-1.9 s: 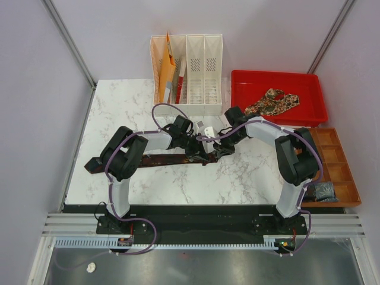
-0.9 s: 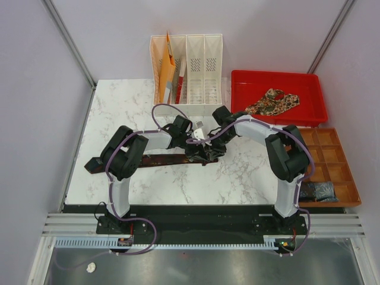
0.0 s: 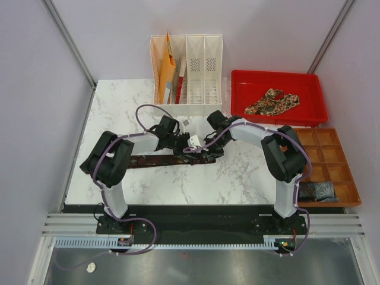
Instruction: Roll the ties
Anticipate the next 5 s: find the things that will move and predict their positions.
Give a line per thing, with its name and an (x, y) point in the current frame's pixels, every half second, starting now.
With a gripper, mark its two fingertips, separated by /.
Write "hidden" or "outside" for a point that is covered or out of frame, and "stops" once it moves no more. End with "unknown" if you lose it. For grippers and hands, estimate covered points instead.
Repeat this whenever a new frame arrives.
robot's left gripper: (195, 158)/(198, 157) (192, 159)/(194, 158) (194, 159)/(195, 159) (195, 159)/(195, 159) (194, 159)/(194, 158) (189, 158)/(191, 157) (183, 156)/(186, 154) (190, 154)/(194, 152) (194, 158)/(197, 155) (196, 158)/(198, 156) (198, 156)/(198, 156)
robot's right gripper: (208, 160)/(208, 159) (209, 160)/(208, 159) (203, 159)/(202, 155) (196, 162)/(194, 155) (194, 158)/(194, 155) (193, 157)/(193, 157) (197, 156)/(197, 156) (201, 158)/(201, 158) stops

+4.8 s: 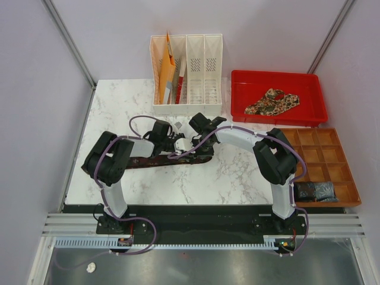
robot's left gripper: (196, 157)/(198, 156) (197, 156)/(197, 156) (196, 157)/(197, 156) (194, 158)/(194, 158) (193, 159)/(193, 159) (192, 159)/(192, 159) (192, 159)/(192, 159) (188, 159)/(189, 158) (181, 159)/(186, 155) stops
robot's right gripper: (202, 159)/(202, 158) (202, 159)/(202, 159) (202, 159)/(202, 159) (204, 166)/(201, 155) (210, 162)/(208, 149) (201, 159)/(199, 153) (193, 162)/(192, 156) stops

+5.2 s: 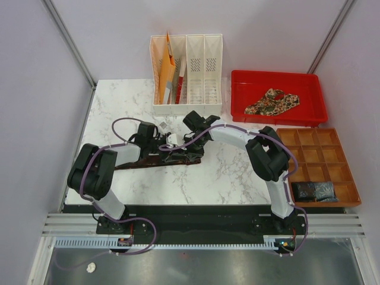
robot's left gripper: (183, 158)/(187, 154) (186, 158)/(188, 157) (187, 153)/(187, 153) (185, 154)/(185, 154) (185, 154)/(185, 154) (192, 155)/(192, 155) (192, 156)/(192, 156) (182, 158)/(185, 155) (184, 155)/(188, 152) (192, 159)/(196, 155) (193, 158)/(196, 153)
robot's right gripper: (191, 161)/(191, 159) (191, 161)/(191, 159) (196, 163)/(194, 151) (202, 156)/(201, 144) (195, 158)/(194, 150) (195, 159)/(195, 152) (193, 157)/(193, 153) (193, 158)/(193, 154) (197, 159)/(196, 154) (199, 159)/(199, 155) (200, 159)/(200, 155)

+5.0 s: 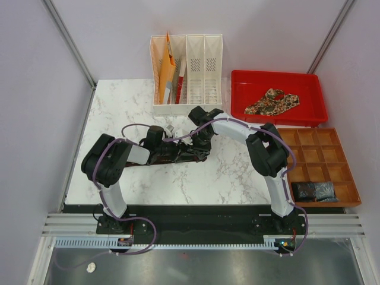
robot's left gripper: (193, 157)/(196, 153) (196, 154)/(197, 152) (195, 153)/(195, 153) (191, 153)/(191, 153) (188, 153)/(188, 153) (187, 155)/(187, 155) (188, 155)/(188, 155) (194, 155)/(194, 155) (192, 158)/(194, 156) (189, 161)/(192, 158) (190, 158)/(194, 153)
robot's right gripper: (200, 159)/(200, 155) (200, 159)/(200, 155) (201, 160)/(202, 150) (201, 158)/(203, 147) (198, 157)/(199, 147) (195, 161)/(195, 149) (196, 154)/(196, 154) (200, 155)/(201, 154) stops

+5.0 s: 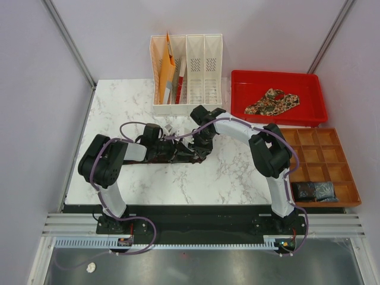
robot's left gripper: (189, 159)/(193, 154) (195, 155)/(197, 153) (194, 155)/(194, 155) (191, 158)/(191, 158) (191, 158)/(191, 158) (193, 159)/(193, 159) (194, 159)/(194, 159) (194, 157)/(194, 157) (195, 153)/(195, 153) (195, 151)/(196, 150) (183, 152)/(187, 148)
robot's right gripper: (202, 157)/(202, 155) (202, 157)/(202, 155) (207, 159)/(209, 149) (201, 162)/(202, 151) (197, 159)/(197, 155) (198, 163)/(198, 150) (198, 165)/(196, 150) (198, 160)/(196, 153) (199, 157)/(197, 150) (199, 154)/(199, 149) (195, 156)/(194, 150)

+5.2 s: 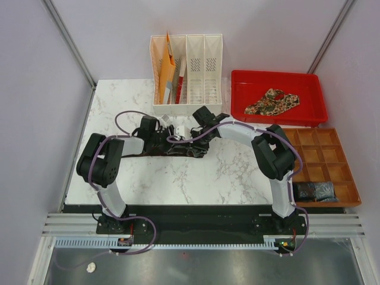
robot's left gripper: (184, 150)/(189, 146) (194, 150)/(196, 149) (190, 149)/(190, 149) (185, 151)/(185, 151) (185, 152)/(185, 152) (184, 156)/(186, 154) (182, 156)/(186, 152) (190, 152)/(192, 149) (190, 148)/(190, 148) (187, 149)/(187, 149) (186, 151)/(186, 151)
robot's right gripper: (195, 156)/(194, 150) (196, 156)/(195, 150) (198, 157)/(198, 145) (196, 156)/(197, 142) (190, 154)/(189, 148) (192, 154)/(192, 153) (195, 155)/(195, 153) (196, 155)/(195, 153) (198, 159)/(197, 148) (195, 155)/(198, 143) (191, 155)/(193, 148)

